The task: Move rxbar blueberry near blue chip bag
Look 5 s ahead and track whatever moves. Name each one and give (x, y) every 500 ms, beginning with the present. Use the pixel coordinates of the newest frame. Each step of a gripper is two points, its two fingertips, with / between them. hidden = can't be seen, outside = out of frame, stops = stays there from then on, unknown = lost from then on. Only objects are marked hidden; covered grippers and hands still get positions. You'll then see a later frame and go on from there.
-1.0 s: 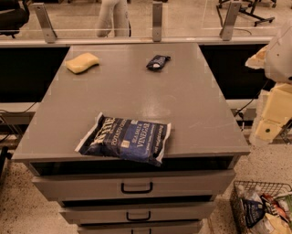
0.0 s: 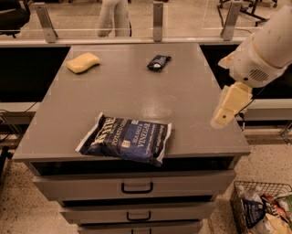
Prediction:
robot gripper with yellow fingers: (216, 125)/(219, 64) (194, 108)/(204, 53) (183, 96)/(196, 44) (167, 95)/(183, 48) (149, 91)/(169, 50) (143, 85)/(165, 50) (146, 76)/(166, 48) (146, 73)/(166, 48) (146, 71)/(165, 48) (149, 65)/(159, 53) (153, 59)/(154, 57)

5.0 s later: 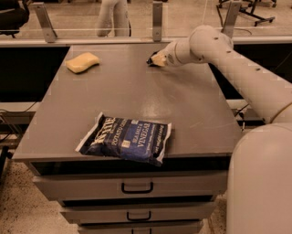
small dark blue rxbar wrapper: (156, 59) (152, 56) (153, 54) (156, 65) (158, 75) (160, 86) (160, 98) (161, 102) (157, 106) (157, 111) (156, 112)
robot gripper with yellow fingers: (153, 59)/(154, 57) (149, 54)/(150, 51) (150, 52)/(151, 49) (156, 62)/(156, 58) (161, 72)/(161, 68) (165, 82)/(164, 78) (167, 95)/(166, 91) (169, 99)/(168, 95) (167, 102)/(164, 98) (172, 121)/(151, 89) (181, 126)/(153, 81)

